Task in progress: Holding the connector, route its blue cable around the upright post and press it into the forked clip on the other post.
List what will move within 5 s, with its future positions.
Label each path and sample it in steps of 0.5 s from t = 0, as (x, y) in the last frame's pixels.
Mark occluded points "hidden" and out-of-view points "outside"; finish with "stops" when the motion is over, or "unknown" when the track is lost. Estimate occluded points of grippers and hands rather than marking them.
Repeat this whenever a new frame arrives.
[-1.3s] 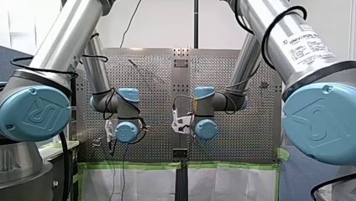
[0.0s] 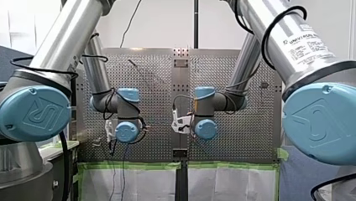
robot's right gripper: (191, 118) (191, 118) (191, 118) (191, 118) (191, 118) (191, 118) (191, 118) (191, 118) (192, 120) (200, 136) (197, 130)

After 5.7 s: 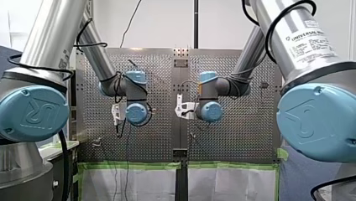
thin blue cable with connector: (136, 136) (136, 127) (134, 117) (131, 111) (130, 107) (129, 103) (125, 101) (121, 100) (121, 101) (122, 103) (124, 106)
robot's left gripper: (144, 107) (140, 95) (136, 79) (127, 65) (126, 56) (125, 47) (121, 46) (116, 49) (116, 50) (116, 55) (118, 57)
robot's right gripper: (191, 110) (187, 85) (185, 74) (183, 69) (180, 62) (179, 55) (178, 50) (178, 49) (175, 54) stops

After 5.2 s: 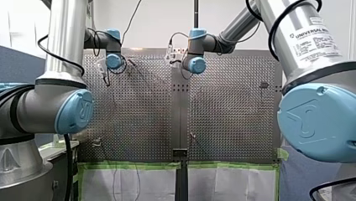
thin blue cable with connector: (125, 107) (126, 110) (127, 113) (129, 115) (130, 116) (132, 117) (135, 120) (138, 123) (139, 122) stops
robot's left gripper: (119, 61) (120, 67) (122, 73) (125, 77) stops
robot's right gripper: (176, 59) (178, 64) (176, 73) (175, 76) (175, 81) (176, 86) (177, 97) (180, 108) (182, 116) (187, 128) (193, 134)

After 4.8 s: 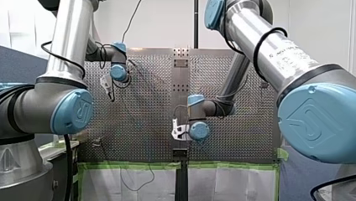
thin blue cable with connector: (141, 122) (142, 121) (143, 120) (146, 120) (148, 119) (150, 119) (152, 119) (153, 117) (154, 115) (154, 113) (155, 111)
robot's right gripper: (191, 132) (197, 137) (202, 142) (210, 153) (214, 162) (218, 173) (222, 189) (224, 189) (222, 174) (223, 163) (221, 150)

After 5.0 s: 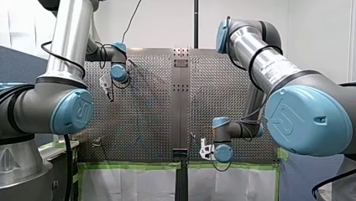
robot's left gripper: (124, 79) (124, 79) (124, 79) (124, 80) (121, 82) (115, 82) (117, 66) (116, 44) (123, 29) (128, 47) (128, 53)
robot's right gripper: (221, 150) (220, 139) (221, 140) (221, 138) (218, 138) stops

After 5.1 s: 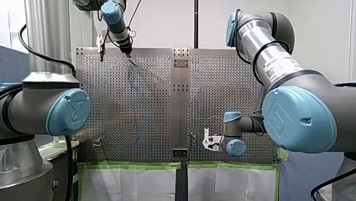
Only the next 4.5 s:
robot's left gripper: (128, 53) (125, 53) (120, 52) (121, 52) (129, 50) (134, 51) (135, 60) (137, 80) (135, 77) (137, 72)

